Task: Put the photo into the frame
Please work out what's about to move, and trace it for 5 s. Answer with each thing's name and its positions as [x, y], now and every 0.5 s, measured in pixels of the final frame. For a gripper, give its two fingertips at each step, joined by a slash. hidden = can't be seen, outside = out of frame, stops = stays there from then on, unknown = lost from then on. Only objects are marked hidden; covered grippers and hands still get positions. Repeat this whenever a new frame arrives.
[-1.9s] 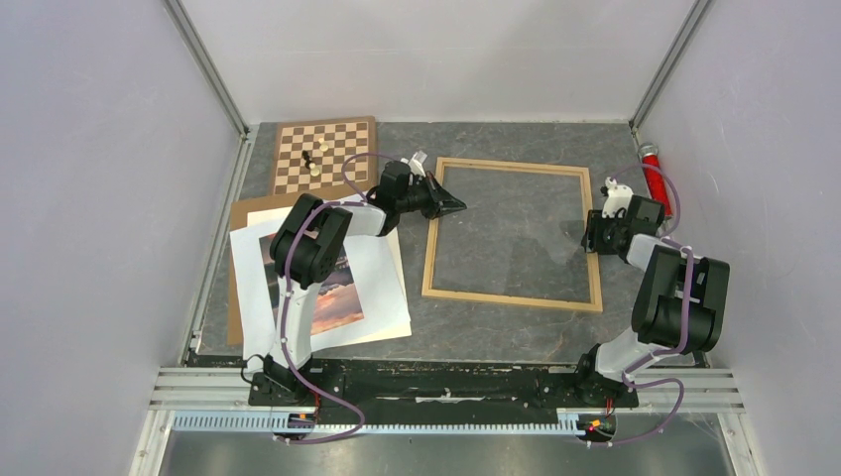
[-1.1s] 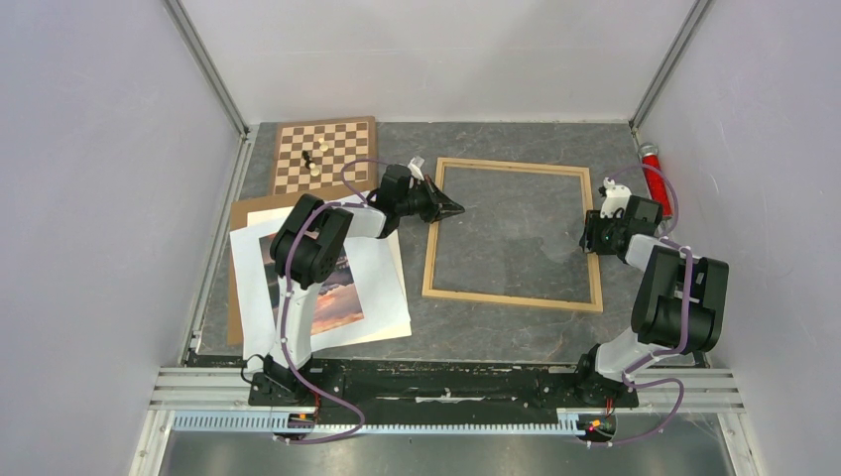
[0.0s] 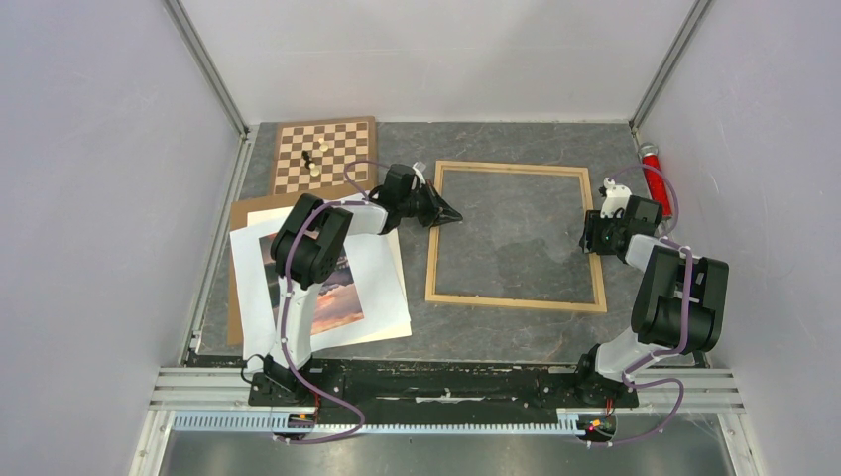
wooden picture frame: [514, 234] [513, 236] [510, 242] [503, 249] [499, 253] stops
clear plastic pane: [514, 234] [513, 236] [510, 242] [503, 249] [499, 253] stops
robot's left gripper: [462, 218]/[462, 218] [463, 219]/[463, 219] [460, 223]/[460, 223] [449, 238]/[449, 238] [441, 244]/[441, 244] [436, 247]/[436, 247] stops
robot's right gripper: [580, 242]/[596, 241] [582, 243]/[598, 242] [583, 251]/[594, 250] [577, 256]/[587, 254] [572, 256]/[582, 254] [569, 259]/[579, 256] [569, 260]/[581, 257] [569, 263]/[584, 259] stops

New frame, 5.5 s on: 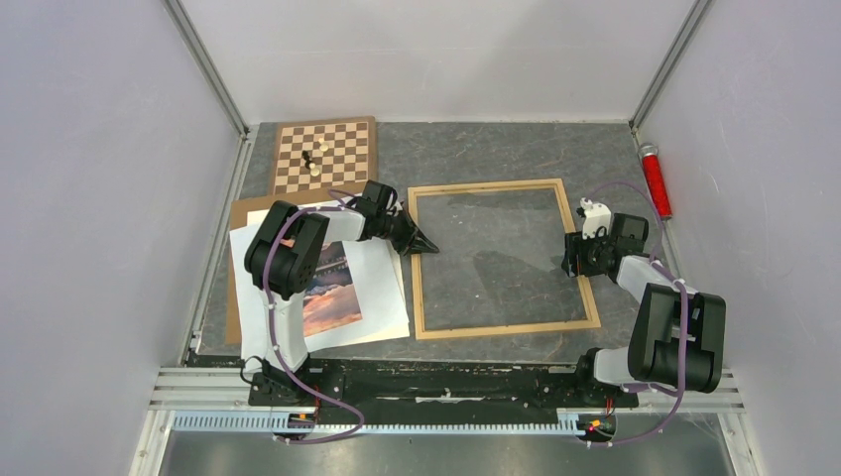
clear plastic pane: [497, 256] [498, 255] [498, 255] [499, 255] [499, 255] [501, 255] [502, 255] [504, 253] [505, 248] [507, 242] [511, 235]
robot's left gripper: [438, 250]/[438, 250] [442, 244]/[442, 244] [444, 234]/[444, 234] [444, 234]/[444, 234] [444, 233]/[444, 233] [445, 234]/[445, 234] [450, 235]/[450, 235] [455, 225]/[455, 225] [456, 222]/[456, 222] [459, 211]/[459, 211] [469, 205]/[469, 205]
robot's right gripper: [562, 265]/[581, 260] [563, 264]/[582, 260] [560, 265]/[584, 260] [559, 265]/[584, 260] [561, 264]/[587, 261] [566, 253]/[593, 252] [574, 245]/[600, 247] [574, 246]/[601, 248] [572, 253]/[598, 255] [579, 253]/[604, 257] [580, 252]/[605, 256]

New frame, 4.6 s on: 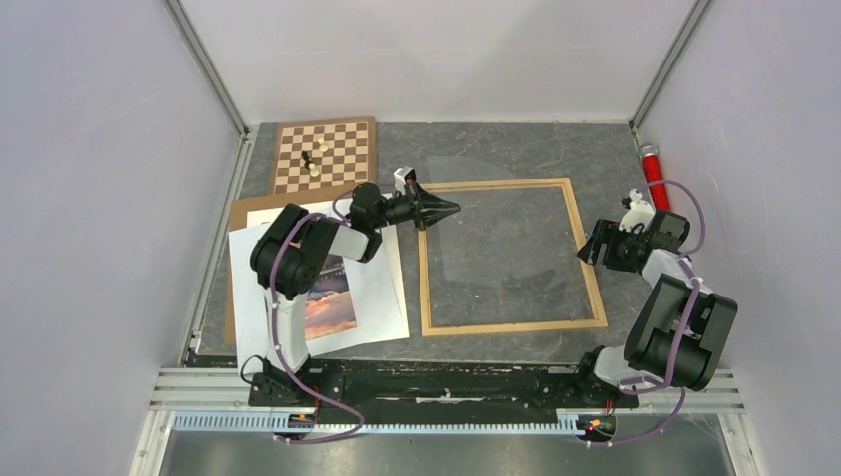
clear plastic pane: [507, 241] [512, 233] [519, 223] [525, 218] [527, 223] [508, 254] stops
robot's left gripper: [460, 207]/[460, 207] [472, 202]/[472, 202] [477, 186]/[477, 186] [495, 173]/[495, 173] [497, 187]/[497, 187] [473, 240]/[473, 240] [461, 249]/[461, 249] [457, 249]/[457, 249] [454, 247]/[454, 247] [453, 241]/[453, 241] [446, 238]/[446, 238]
robot's right gripper: [579, 253]/[604, 257] [582, 251]/[607, 256] [585, 250]/[610, 255] [591, 250]/[618, 256] [608, 251]/[635, 260] [609, 252]/[636, 260] [607, 255]/[634, 263] stops

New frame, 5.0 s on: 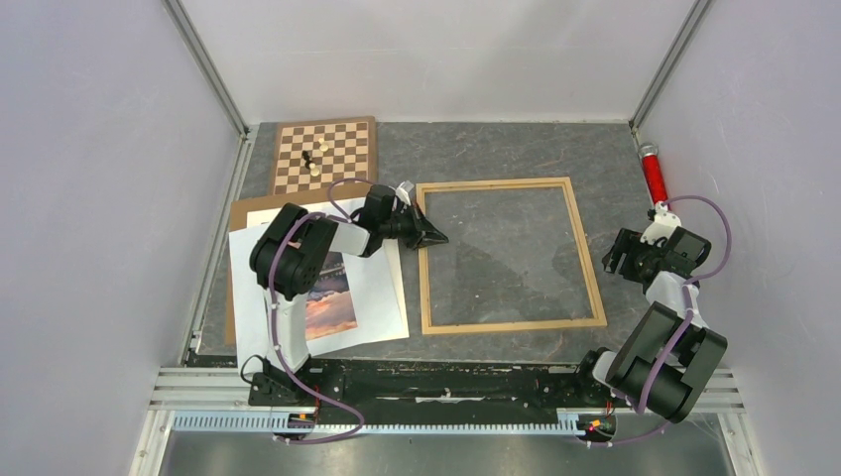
robot's left gripper: [447, 238]/[447, 238] [451, 232]/[451, 232] [457, 222]/[457, 222] [463, 223]/[463, 223] [465, 208]/[465, 208] [462, 208]/[462, 208] [460, 215]/[460, 215] stops
robot's right gripper: [604, 258]/[631, 265] [601, 257]/[627, 263] [589, 257]/[615, 261] [593, 248]/[619, 252] [592, 248]/[618, 251] [594, 247]/[619, 251] [596, 246]/[623, 250] [597, 247]/[623, 251] [599, 247]/[625, 251] [587, 260]/[612, 263] [580, 269]/[603, 271]

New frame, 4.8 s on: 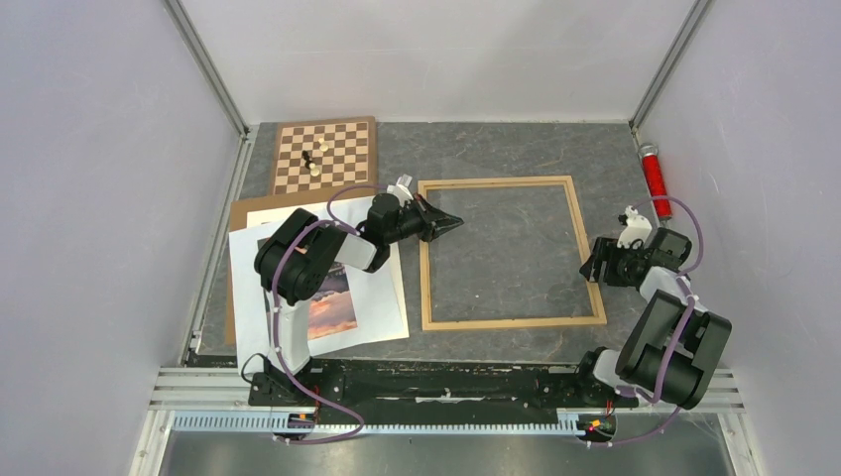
robot's left gripper: [462, 220]/[462, 220] [462, 222]/[462, 222] [449, 223]/[449, 223] [444, 222]/[444, 222] [444, 224]/[444, 224] stops
robot's right gripper: [581, 268]/[605, 270] [574, 270]/[596, 270] [565, 270]/[586, 268] [559, 271]/[580, 268] stops

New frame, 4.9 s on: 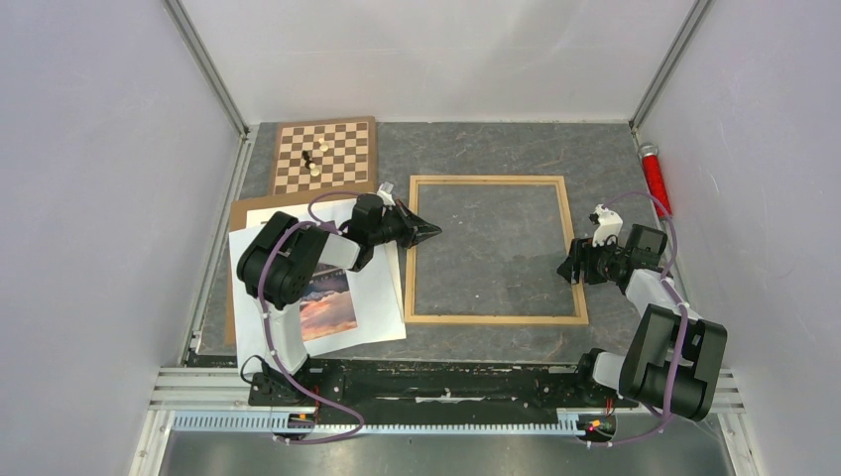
robot's right gripper: [558, 268]/[579, 264] [558, 269]/[579, 265] [558, 268]/[579, 265] [558, 268]/[579, 264] [558, 269]/[579, 265] [558, 269]/[579, 265] [558, 269]/[579, 265] [558, 269]/[581, 265] [562, 249]/[588, 242] [513, 229]/[534, 215] [476, 240]/[492, 223]

